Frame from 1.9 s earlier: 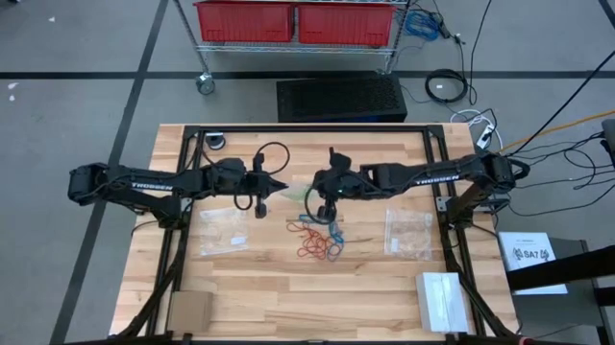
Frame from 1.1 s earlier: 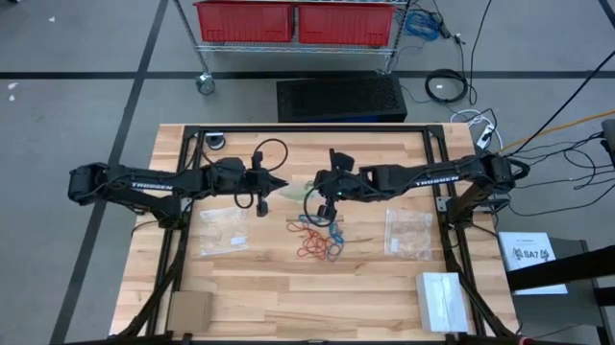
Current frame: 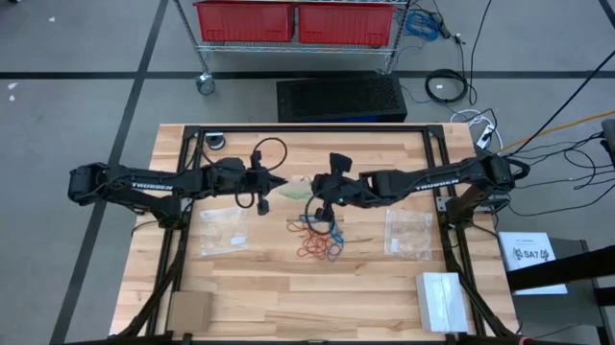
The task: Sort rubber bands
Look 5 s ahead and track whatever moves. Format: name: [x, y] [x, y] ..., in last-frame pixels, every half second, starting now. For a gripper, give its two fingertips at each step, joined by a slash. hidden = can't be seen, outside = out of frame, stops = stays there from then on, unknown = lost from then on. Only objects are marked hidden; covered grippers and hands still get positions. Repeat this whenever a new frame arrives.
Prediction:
green rubber bands: [296, 191] [298, 188] [299, 189] [300, 194] [298, 195] [297, 194] [296, 198] [296, 201] [295, 204] stops
robot's right gripper: [312, 183]/[312, 183] [316, 181]/[316, 181] [316, 182]/[316, 182] [309, 184]/[309, 184] [307, 185]/[307, 185] [305, 180]/[305, 180] [303, 177]/[303, 177] [301, 178]/[301, 178] [299, 185]/[299, 185] [308, 183]/[308, 183] [313, 187]/[313, 187]

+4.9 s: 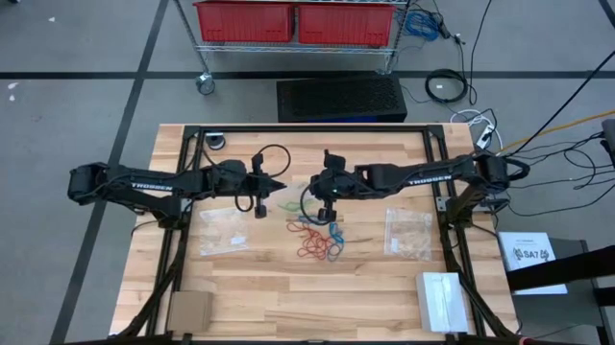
green rubber bands: [292, 206] [293, 206] [293, 206] [293, 206] [293, 206] [293, 206] [295, 206] [296, 206] [295, 207] [288, 205] [280, 203]
robot's right gripper: [312, 188]/[312, 188] [315, 189]/[315, 189] [315, 185]/[315, 185] [315, 190]/[315, 190] [315, 196]/[315, 196] [310, 189]/[310, 189] [303, 187]/[303, 187] [301, 181]/[301, 181] [299, 181]/[299, 181] [296, 190]/[296, 190] [296, 191]/[296, 189]

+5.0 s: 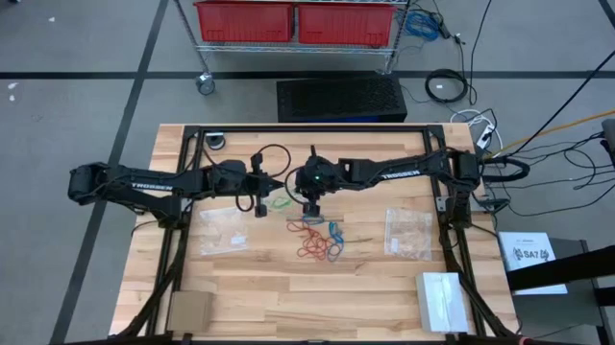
clear zip bag for green bands: [282, 197] [283, 199] [289, 193] [293, 189] [294, 189] [295, 189] [299, 192] [303, 192] [303, 180] [271, 156] [276, 165]
green rubber bands: [280, 203] [282, 208] [287, 199] [293, 192] [294, 192] [295, 192] [305, 201] [311, 203] [306, 189] [262, 162] [272, 162]
robot's left gripper: [285, 185]/[285, 185] [285, 184]/[285, 184] [285, 184]/[285, 184] [285, 183]/[285, 183] [285, 183]/[285, 183] [285, 183]/[285, 183] [284, 181]/[284, 181] [288, 178]/[288, 178] [286, 171]/[286, 171] [260, 153]/[260, 153] [280, 176]/[280, 177]
robot's right gripper: [296, 191]/[296, 189] [291, 201]/[292, 191] [293, 203]/[293, 191] [314, 204]/[316, 193] [315, 201]/[319, 190] [313, 201]/[315, 194] [313, 189]/[313, 188] [316, 182]/[316, 182] [324, 172]/[326, 167] [326, 173]/[331, 162] [327, 174]/[332, 163]

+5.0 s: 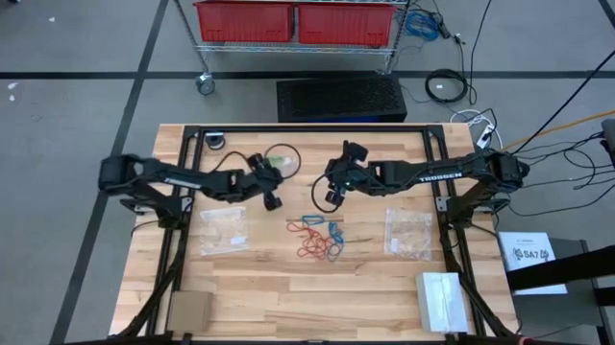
clear zip bag for green bands: [276, 165] [279, 169] [282, 173] [285, 173] [289, 173] [295, 184] [297, 188] [298, 191] stops
green rubber bands: [272, 162] [273, 162] [275, 163] [280, 168] [284, 173] [292, 188] [296, 192] [295, 196] stops
robot's left gripper: [280, 176]/[280, 177] [290, 178]/[293, 187] [276, 166]/[280, 175] [273, 164]/[277, 172] [271, 164]/[273, 170] [274, 171]/[275, 178] [285, 177]/[285, 188] [286, 181]/[286, 182] [284, 186]/[284, 187] stops
robot's right gripper: [327, 174]/[332, 163] [313, 185]/[321, 176] [294, 185]/[304, 178] [284, 178]/[290, 175] [296, 168]/[296, 167] [309, 175]/[309, 175] [308, 185]/[308, 185] [309, 186]/[309, 186] [296, 197]/[298, 189] [283, 197]/[285, 186] [284, 188]/[285, 186]

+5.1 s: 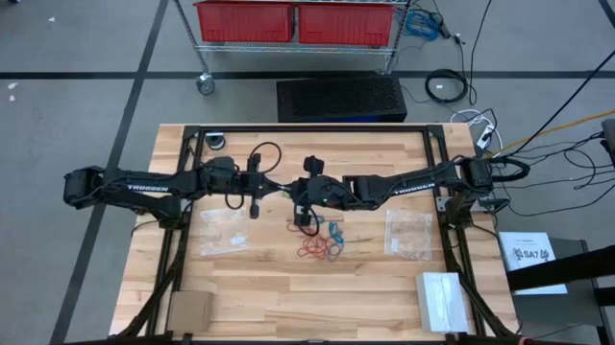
clear zip bag for green bands: [296, 194] [294, 194] [292, 194] [292, 194] [289, 183] [293, 184] [295, 187] stops
empty clear zip bag: [408, 234] [408, 234] [408, 234] [408, 234] [408, 234] [408, 234] [408, 234] [408, 234] [404, 231] [385, 222] [377, 220]
robot's left gripper: [285, 188]/[285, 188] [285, 187]/[285, 187] [285, 186]/[285, 186] [284, 186]/[284, 186] [271, 165]/[271, 165] [271, 161]/[275, 169] [270, 173]/[273, 184] stops
robot's right gripper: [285, 188]/[285, 187] [301, 191]/[301, 190] [318, 192]/[318, 192] [327, 190]/[327, 189] [329, 182]/[330, 179] [326, 185]/[329, 175] [343, 202]/[345, 190] [381, 221]/[383, 215] [394, 218]/[394, 218] [355, 208]/[355, 208] [352, 222]/[353, 218]

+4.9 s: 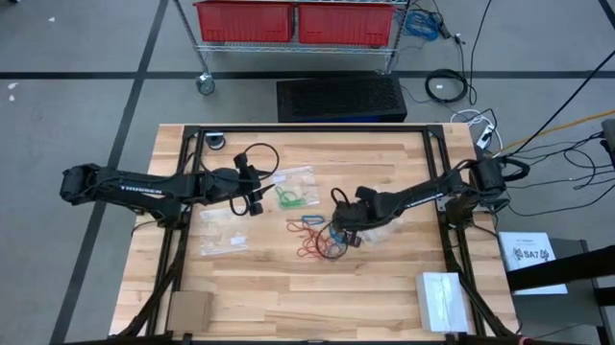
empty clear zip bag: [378, 222] [373, 209] [352, 211] [331, 212] [314, 214] stops
robot's left gripper: [271, 173]/[274, 184] [271, 173]/[274, 184] [271, 172]/[274, 183] [284, 187]/[284, 198] [299, 197]/[297, 210] [302, 202]/[301, 211] [301, 206]/[301, 206] stops
robot's right gripper: [350, 218]/[350, 216] [353, 229]/[356, 222] [347, 223]/[347, 223] [328, 211]/[328, 211] [324, 206]/[324, 206] [323, 207]/[323, 207] [323, 207]/[323, 207] [305, 206]/[307, 197] [299, 204]/[300, 200] [313, 208]/[313, 207] [340, 213]/[340, 212]

